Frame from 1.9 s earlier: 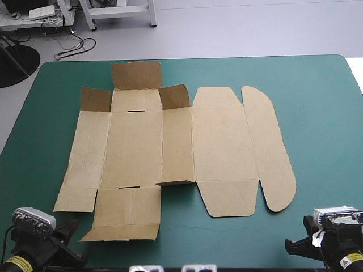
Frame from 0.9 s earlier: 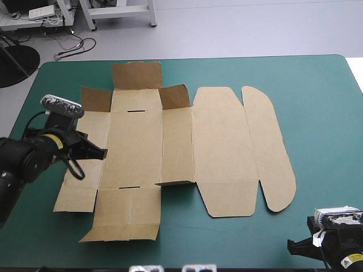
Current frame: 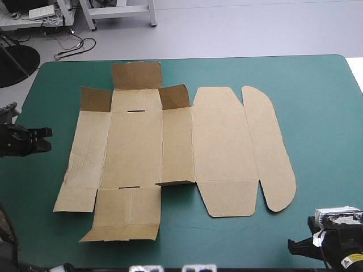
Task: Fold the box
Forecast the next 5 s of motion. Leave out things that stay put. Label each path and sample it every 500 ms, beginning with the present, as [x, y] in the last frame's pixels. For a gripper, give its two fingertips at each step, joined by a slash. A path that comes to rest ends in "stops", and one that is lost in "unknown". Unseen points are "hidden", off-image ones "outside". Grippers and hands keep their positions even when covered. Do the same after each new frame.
brown cardboard box: [174, 150] [174, 150] [174, 150] [176, 149] [175, 147] [177, 151] [188, 166] [198, 179] [203, 182] [207, 185] [208, 184]
left gripper: [51, 144]/[51, 149] [67, 153]/[65, 158] [82, 162]/[79, 167] [95, 165]/[92, 169] [99, 154]/[97, 157] [107, 134]/[106, 137] [134, 120]/[134, 123] [157, 110]/[158, 113] [167, 113]/[168, 117] [177, 117]/[178, 122] [178, 114]/[178, 119]
right gripper: [309, 218]/[313, 216] [309, 218]/[313, 216] [309, 218]/[314, 216] [309, 218]/[314, 216] [309, 218]/[313, 216] [308, 218]/[312, 216] [307, 218]/[311, 216] [306, 207]/[311, 206] [310, 160]/[313, 158] [313, 113]/[315, 110] [292, 109]/[292, 106]

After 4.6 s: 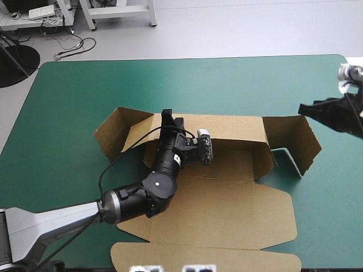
brown cardboard box: [208, 186] [208, 184] [203, 186] [200, 187] [200, 187] [200, 187] [201, 186] [205, 185] [205, 185] [203, 183] [201, 182]
left gripper: [179, 118]/[180, 122] [178, 113]/[178, 118] [177, 115]/[178, 119] [181, 117]/[182, 121] [181, 116]/[182, 121] [182, 116]/[182, 120] [183, 115]/[184, 120] [187, 114]/[187, 120] [195, 112]/[192, 130] [153, 109]/[151, 121] [110, 105]/[110, 113]
right gripper: [314, 104]/[315, 101] [287, 110]/[287, 107] [277, 136]/[277, 132] [260, 158]/[260, 155] [260, 164]/[261, 160] [257, 163]/[258, 160] [256, 151]/[258, 147] [259, 145]/[269, 142] [260, 145]/[269, 142] [257, 144]/[265, 141] [255, 143]/[261, 140]

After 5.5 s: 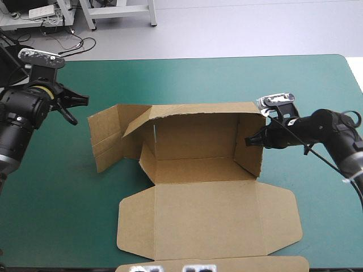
brown cardboard box: [199, 180] [198, 180] [198, 180] [198, 180] [199, 181] [206, 180] [214, 156] [209, 142] [210, 137] [214, 133] [214, 131]
left gripper: [71, 102]/[73, 105] [65, 110]/[67, 113] [61, 117]/[63, 120] [61, 119]/[63, 122] [59, 119]/[61, 122] [51, 115]/[53, 118] [51, 105]/[51, 108] [73, 90]/[73, 93] [111, 82]/[111, 86] [123, 80]/[123, 84] [136, 83]/[136, 86]
right gripper: [253, 142]/[258, 140] [249, 119]/[255, 118] [248, 107]/[255, 107] [244, 123]/[254, 123] [235, 133]/[246, 133] [242, 131]/[247, 129] [267, 107]/[271, 104] [275, 94]/[279, 92] [277, 88]/[281, 85] [273, 83]/[277, 81] [261, 81]/[265, 79]

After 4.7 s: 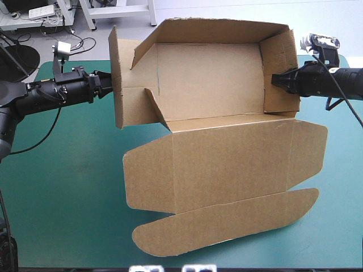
brown cardboard box: [216, 132] [212, 131] [201, 133] [198, 134] [191, 150] [183, 167] [187, 179] [191, 190] stops
left gripper: [126, 80]/[126, 83] [142, 85]/[142, 88] [143, 87]/[143, 91] [142, 94]/[142, 98] [136, 103]/[132, 107] [130, 113]/[120, 116] [139, 125]/[131, 128] [148, 137]/[141, 139] [156, 140]/[139, 139] [149, 114]/[140, 114] [109, 84]/[110, 88]
right gripper: [272, 82]/[276, 80] [254, 80]/[258, 78] [238, 82]/[243, 80] [235, 83]/[240, 81] [232, 98]/[237, 96] [230, 114]/[235, 114] [231, 130]/[237, 129] [233, 146]/[238, 144] [227, 142]/[244, 140] [232, 111]/[248, 110] [240, 124]/[250, 124]

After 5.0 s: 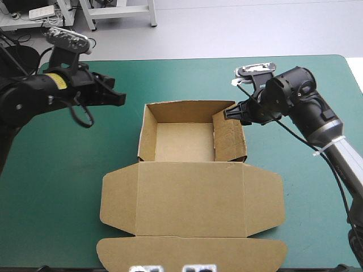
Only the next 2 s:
brown cardboard box: [192, 192] [192, 192] [222, 181] [257, 175] [296, 173]
left gripper: [112, 79]/[113, 84] [80, 124]/[83, 128] [60, 190]/[63, 193] [53, 219]/[57, 221] [55, 222]/[59, 224]
right gripper: [241, 124]/[250, 124] [231, 133]/[248, 133] [260, 120]/[268, 119] [295, 117]/[303, 117] [335, 120]/[347, 123]

